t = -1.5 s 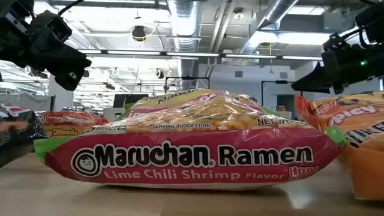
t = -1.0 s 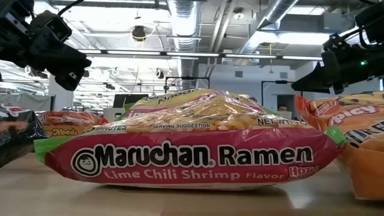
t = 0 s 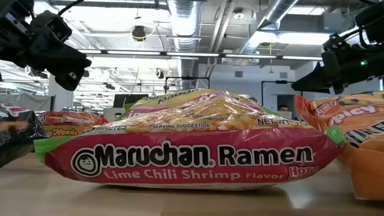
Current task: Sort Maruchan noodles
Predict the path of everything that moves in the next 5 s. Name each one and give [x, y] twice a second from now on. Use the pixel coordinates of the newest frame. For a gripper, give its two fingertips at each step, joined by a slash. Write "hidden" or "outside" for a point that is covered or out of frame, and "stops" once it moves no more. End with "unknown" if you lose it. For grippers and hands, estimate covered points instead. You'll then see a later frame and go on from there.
robot's left gripper: [88, 64]/[85, 60] [88, 64]/[85, 60] [89, 64]/[84, 60] [88, 64]/[85, 60] [91, 65]/[88, 60] [98, 62]/[97, 57] [100, 63]/[99, 58] [102, 64]/[101, 59] [101, 66]/[101, 60] stops
robot's right gripper: [291, 88]/[293, 90] [291, 88]/[293, 90] [291, 88]/[293, 90] [291, 88]/[293, 90] [291, 88]/[293, 90] [290, 85]/[293, 87] [288, 76]/[291, 81] [287, 45]/[288, 53] outside outside outside

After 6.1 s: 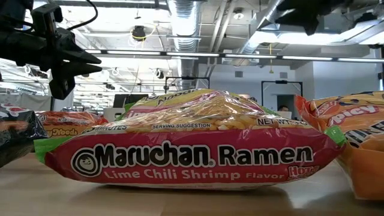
dark brown noodle packet: hidden hidden hidden hidden hidden hidden hidden [281, 114] [271, 90] [260, 79] [253, 77]
robot's right gripper: [275, 11]/[274, 24] [269, 48]/[267, 56] [259, 68]/[255, 72] [284, 108]/[277, 107] [297, 134]/[288, 128] [294, 140]/[291, 138] [289, 121]/[288, 121] [280, 101]/[280, 101] [270, 77]/[270, 77] [259, 68]/[259, 68] [254, 71]/[254, 71]

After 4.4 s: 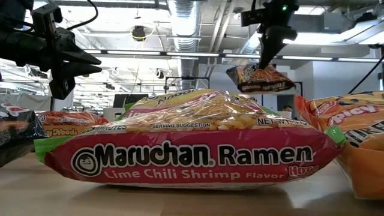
dark brown noodle packet: [261, 79] [254, 77] [247, 75] [248, 94] hidden hidden hidden hidden hidden hidden hidden
robot's left gripper: [101, 69]/[100, 64] [102, 70]/[101, 65] [104, 72]/[105, 68] [104, 73]/[105, 69] [104, 73]/[105, 69] [104, 73]/[105, 69] [104, 73]/[105, 69] [104, 73]/[105, 70] [103, 74]/[105, 69] [106, 46]/[107, 35] [97, 10]/outside
robot's right gripper: [260, 69]/[260, 69] [257, 72]/[257, 72] [247, 68]/[247, 68] [248, 86]/[248, 86] [249, 102]/[249, 101] [249, 102]/[249, 101] [253, 102]/[252, 101] [249, 87]/[249, 85] [244, 61]/[245, 60] [235, 28]/[237, 28] [231, 13]/[233, 14]

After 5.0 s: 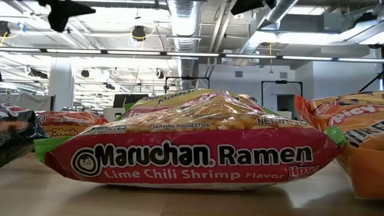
red-orange noodle packet: [67, 128] [67, 128] [67, 128] [67, 128] [67, 128] [67, 129] [67, 129] [86, 110] [105, 91] [131, 75] [141, 80]
robot's left gripper: [97, 10]/outside [89, 15]/outside [75, 37]/[71, 20] [60, 60]/[55, 46] [44, 89]/[36, 79] [52, 116]/[46, 112] [49, 128]/[45, 127] [60, 115]/[59, 115] [107, 79]/[107, 79] [133, 65]/[133, 65] [141, 74]/[141, 74]
robot's right gripper: [231, 13]/[233, 14] [233, 16]/[234, 17] [238, 23]/[240, 24] [241, 26]/[242, 27] [242, 27]/[243, 28] [242, 28]/[244, 29] [243, 29]/[245, 30] [243, 28]/[244, 29] [242, 27]/[243, 28] [242, 28]/[243, 29] [242, 31]/[244, 31]

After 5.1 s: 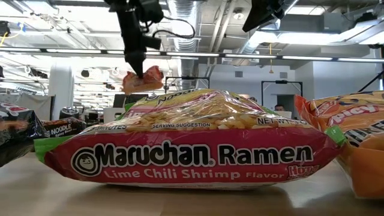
red-orange noodle packet: [143, 81] [139, 101] [138, 110] [138, 112] [134, 116] [132, 119] stops
robot's left gripper: [142, 77]/[142, 77] [141, 98]/[141, 98] [139, 105]/[139, 105] [139, 106]/[139, 106] [140, 107]/[140, 108] [138, 102]/[138, 104] [149, 73]/[151, 72] [163, 53]/[164, 48] [156, 26]/[157, 19] [133, 11]/[134, 3] [113, 14]/[112, 5]
robot's right gripper: [242, 31]/[244, 31] [243, 31]/[244, 32] [243, 31]/[244, 32] [243, 31]/[244, 32] [243, 31]/[244, 32] [243, 31]/[244, 32] [241, 28]/[243, 29] [239, 16]/[242, 25] outside/[249, 4] outside outside/[215, 1]

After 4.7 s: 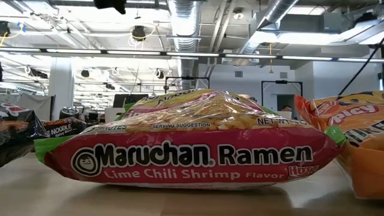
pink Maruchan ramen packet: [191, 142] [191, 142] [194, 142] [198, 143] [225, 134] [221, 139] [218, 144] [218, 144] [218, 144] [222, 145] [225, 145]
orange spicy stir-fry packet: [356, 142] [356, 142] [356, 142] [356, 142] [360, 141] [366, 140] [369, 139] [370, 139] [370, 139] [371, 138] [370, 136]
robot's left gripper: [125, 13]/[125, 5] [111, 11]/[110, 1] [109, 8]/outside [109, 10]/outside stops
robot's right gripper: outside outside/[205, 26] [205, 57]/[203, 82] [226, 97]/[220, 117] [238, 145]/[238, 152] [234, 143]/[234, 143] [216, 83]/[220, 98] [238, 9]/[227, 68] [216, 35]/[205, 73] [221, 55]/[205, 87] [245, 134]/[223, 140]

